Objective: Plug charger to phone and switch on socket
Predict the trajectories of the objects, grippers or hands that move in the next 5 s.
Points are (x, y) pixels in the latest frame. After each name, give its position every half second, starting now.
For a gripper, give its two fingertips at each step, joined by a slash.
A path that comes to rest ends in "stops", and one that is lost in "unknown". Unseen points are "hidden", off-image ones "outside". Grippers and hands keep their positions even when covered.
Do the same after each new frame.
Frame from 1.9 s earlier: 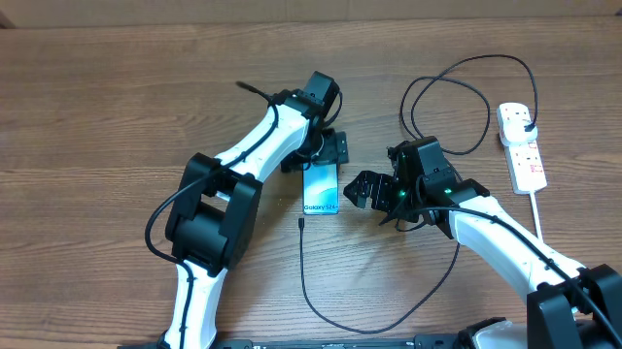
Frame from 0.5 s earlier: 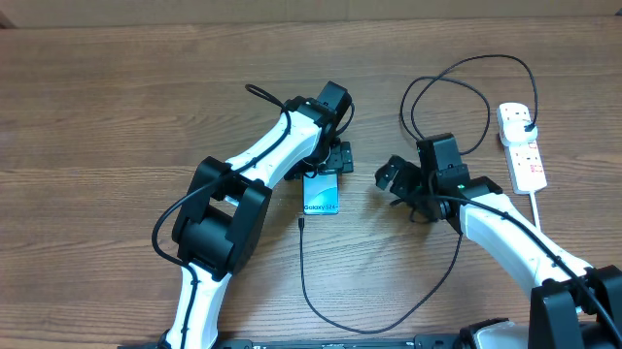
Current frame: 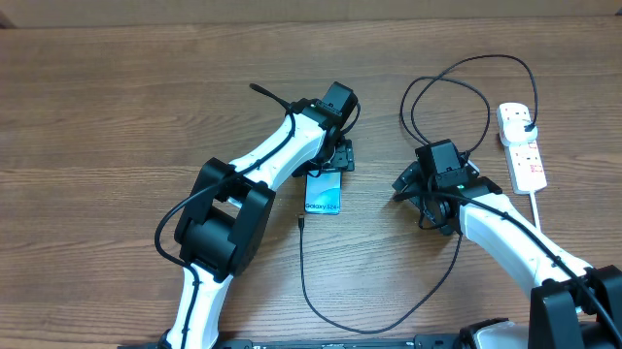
robot's right gripper: (406, 183)/(439, 213) (390, 183)/(423, 212) (370, 181)/(403, 205) (361, 181)/(394, 201) (354, 196)/(390, 211) (348, 200)/(382, 213) (365, 196)/(401, 215) (368, 194)/(404, 214) (372, 192)/(409, 211) (366, 194)/(403, 213) (366, 193)/(402, 212)

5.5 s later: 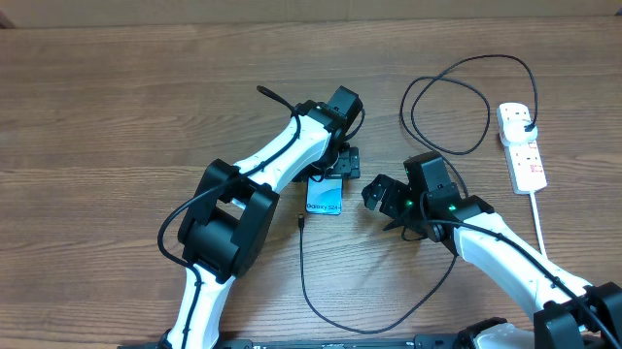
robot's right gripper: (366, 193)/(402, 212) (366, 193)/(402, 212) (366, 193)/(402, 212) (366, 193)/(402, 212) (366, 193)/(402, 212) (366, 193)/(402, 212) (372, 188)/(406, 209) (408, 187)/(440, 216) (407, 187)/(438, 217) (401, 188)/(432, 218) (389, 191)/(419, 219)

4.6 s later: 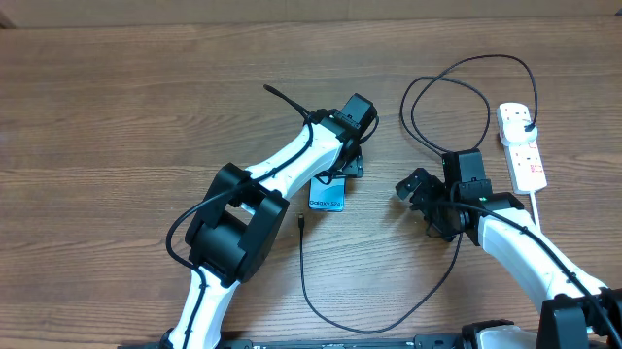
Galaxy smartphone with blue screen: (328, 175) (328, 178) (335, 181) (346, 192) (352, 198) (350, 197) (356, 194) (357, 181) (347, 175) (334, 153) (332, 144)
robot's left gripper: (310, 173)/(345, 171) (310, 174)/(345, 176) (324, 182)/(354, 177) (340, 198)/(366, 187) (340, 198)/(368, 185) (340, 198)/(370, 184) (347, 194)/(371, 183) (351, 179)/(354, 169) (354, 168)/(355, 159) (350, 138)/(349, 139) (348, 136)/(348, 136)
robot's right gripper: (400, 188)/(430, 218) (385, 192)/(415, 218) (344, 199)/(376, 211) (325, 198)/(348, 204) (337, 203)/(349, 206) (344, 204)/(346, 205) (349, 201)/(349, 201) (351, 187)/(351, 187) (338, 181)/(338, 181) (326, 159)/(326, 159) (323, 152)/(324, 152)

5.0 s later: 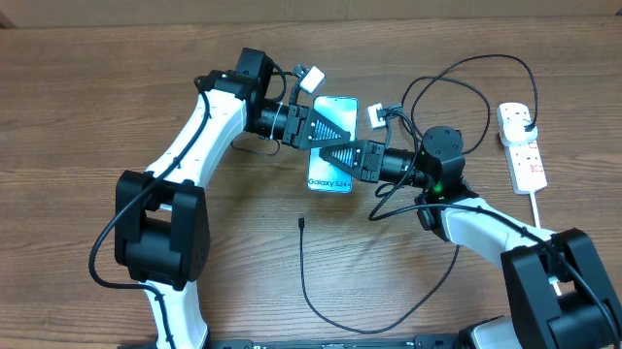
Galaxy smartphone with blue screen: (332, 144) (332, 139) (325, 143) (293, 173) (290, 194) (290, 198) (286, 200) (283, 192) (272, 168) (264, 170) (261, 165)
robot's left gripper: (348, 136)/(348, 136) (349, 129)/(349, 129) (339, 132)/(340, 132) (298, 174)/(299, 174) (293, 189)/(296, 190) (288, 192)/(296, 192) (289, 195)/(290, 195) (289, 187)/(290, 187) (284, 160)/(284, 160) (277, 169)/(277, 169) (276, 161)/(277, 160)
robot's right gripper: (323, 152)/(324, 152) (322, 148)/(323, 148) (327, 154)/(334, 156) (346, 173)/(365, 190) (364, 162)/(392, 180) stops

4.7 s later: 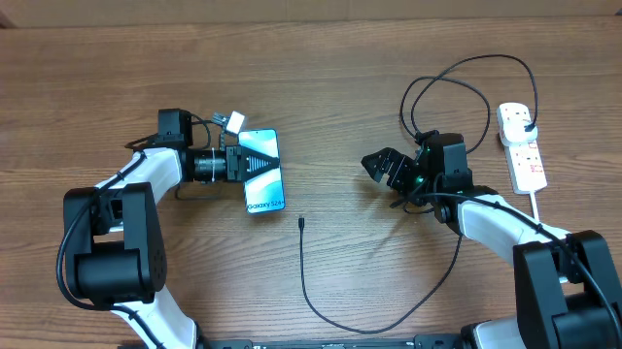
Galaxy smartphone with blue screen: (261, 171) (260, 162) (259, 156) stops
robot's left gripper: (277, 162)/(277, 162) (276, 152)/(276, 152) (273, 146)/(273, 146) stops
robot's right gripper: (366, 161)/(395, 179) (366, 162)/(395, 179) (366, 162)/(395, 179) (366, 162)/(395, 179) (366, 162)/(395, 179) (366, 161)/(395, 179) (366, 161)/(394, 178) (366, 161)/(395, 178) (366, 161)/(394, 178) (359, 164)/(385, 183) (354, 175)/(378, 195)

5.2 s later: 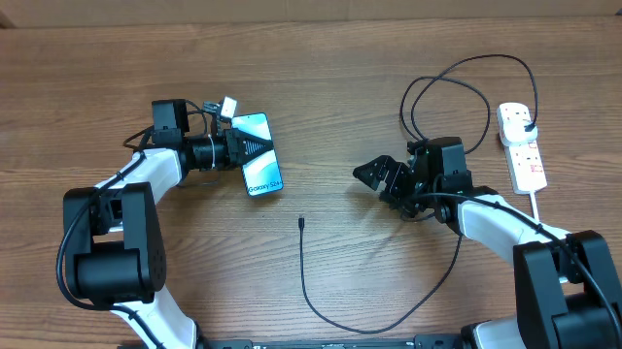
robot's right gripper: (357, 173)/(382, 193) (360, 176)/(386, 197) (360, 177)/(386, 198) (360, 178)/(386, 200) (370, 204)/(370, 204) (326, 191)/(326, 191) (305, 201)/(305, 201) (306, 201)/(308, 201) (294, 202)/(321, 199) (287, 202)/(328, 198) (286, 202)/(328, 198)

